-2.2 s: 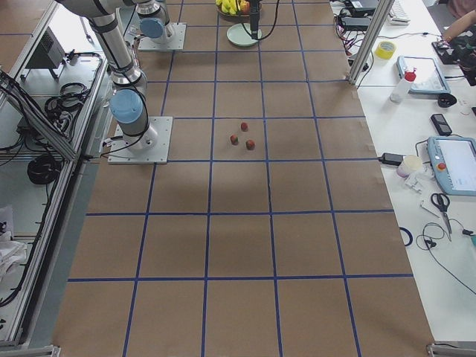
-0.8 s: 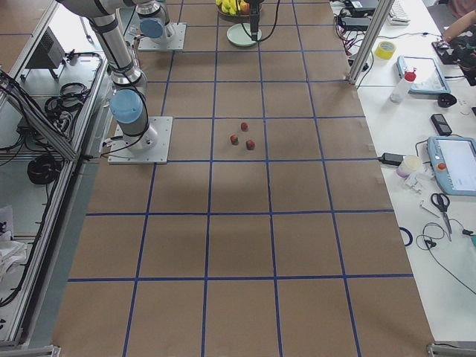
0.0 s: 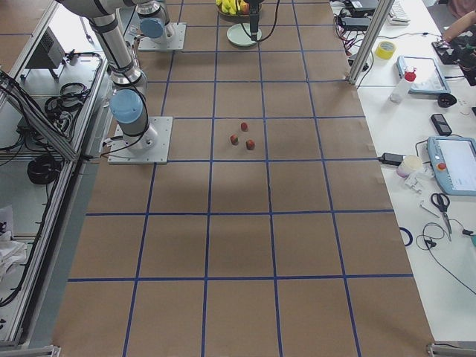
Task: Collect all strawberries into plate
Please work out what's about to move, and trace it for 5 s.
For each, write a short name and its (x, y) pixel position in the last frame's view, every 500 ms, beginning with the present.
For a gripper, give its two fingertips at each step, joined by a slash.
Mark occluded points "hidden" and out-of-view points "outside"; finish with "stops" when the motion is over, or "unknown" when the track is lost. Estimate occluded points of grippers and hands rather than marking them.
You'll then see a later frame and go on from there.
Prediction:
red strawberry: (244, 126) (244, 126) (244, 126) (244, 126) (244, 126) (244, 126) (245, 126) (251, 104) (251, 89) (251, 75) (253, 76)
robot's right gripper: (255, 26)/(254, 40) (254, 30)/(254, 43) (248, 56)/(249, 70) (249, 94)/(250, 108) (247, 114)/(248, 128) (245, 119)/(246, 132) (243, 125)/(243, 130) (251, 103)/(251, 108) (248, 78)/(247, 82) (252, 73)/(251, 77) (253, 74)/(252, 78)

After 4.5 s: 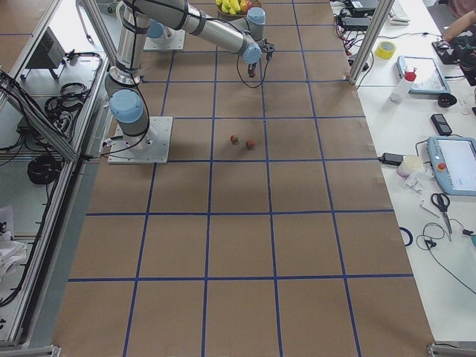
red strawberry: (251, 75) (253, 76) (254, 77) hidden hidden hidden (254, 77) hidden (260, 57) hidden hidden
red strawberry: (234, 139) (234, 139) (234, 139) (234, 139) (234, 139) (234, 139) (234, 139) (237, 137) (237, 121) (239, 98) (243, 73)
robot's left gripper: outside outside outside outside (263, 29)/(264, 37) (260, 54)/(260, 65) (255, 69)/(255, 79) (254, 75)/(254, 80) (257, 67)/(256, 71) (263, 39)/(263, 42) (258, 31)/(257, 33)
robot's right gripper: (252, 73)/(251, 77) (253, 74)/(252, 78) (257, 68)/(255, 79) (253, 79)/(252, 93) (247, 112)/(248, 127) (238, 130)/(238, 143) (233, 137)/(232, 145) (236, 137)/(236, 142) (238, 121)/(237, 126) (239, 89)/(237, 94) (245, 67)/(243, 71)

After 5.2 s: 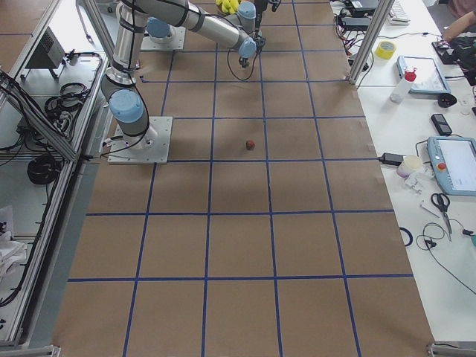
red strawberry: (250, 144) (250, 144) (250, 144) (250, 144) (250, 144) (250, 144) (250, 144) (250, 128) (248, 108) (243, 90) (238, 72)
robot's left gripper: (257, 31)/(256, 34) (252, 34)/(252, 38) (257, 29)/(256, 36) (258, 41)/(258, 48) (251, 58)/(248, 64) (247, 63)/(243, 69) (248, 62)/(244, 68) (248, 61)/(244, 67) (248, 62)/(245, 66) (253, 51)/(251, 54) (256, 35)/(255, 38)
robot's right gripper: (246, 64)/(244, 68) (246, 64)/(243, 69) (251, 64)/(247, 75) (253, 87)/(252, 101) (252, 121)/(254, 135) (251, 136)/(253, 149) (248, 142)/(249, 149) (251, 130)/(251, 135) (246, 99)/(245, 104) (240, 84)/(239, 89) (239, 70)/(237, 74)

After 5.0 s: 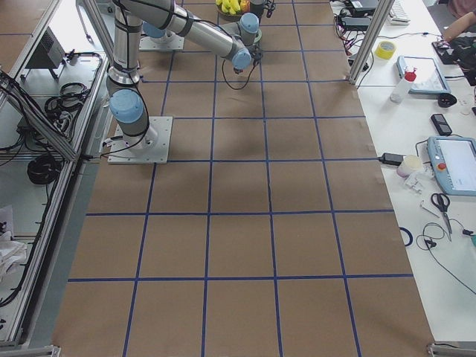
red strawberry: (238, 71) (239, 69) (240, 68) (241, 68) (241, 68) (241, 68) (241, 68) (241, 65) (244, 50) (246, 34) (245, 27)
robot's left gripper: (256, 34)/(255, 37) (254, 29)/(253, 32) (257, 24)/(253, 31) (256, 27)/(254, 33) (250, 44)/(249, 51) (244, 61)/(244, 69) (243, 65)/(243, 72) (243, 68)/(243, 72) (254, 51)/(253, 54) (255, 26)/(255, 29) (246, 28)/(245, 31)
robot's right gripper: (239, 68)/(237, 73) (241, 64)/(239, 69) (246, 62)/(241, 73) (253, 68)/(251, 81) (256, 68)/(255, 82) (260, 43)/(260, 57) (259, 39)/(259, 53) stops

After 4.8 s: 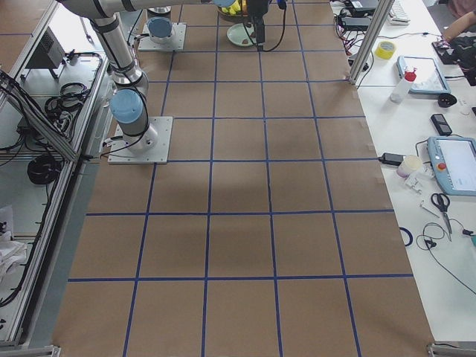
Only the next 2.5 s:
red strawberry: (248, 26) (243, 28) (237, 30) stops
robot's left gripper: (249, 26)/(249, 29) (245, 28)/(245, 31) (258, 3)/(257, 11) outside outside outside

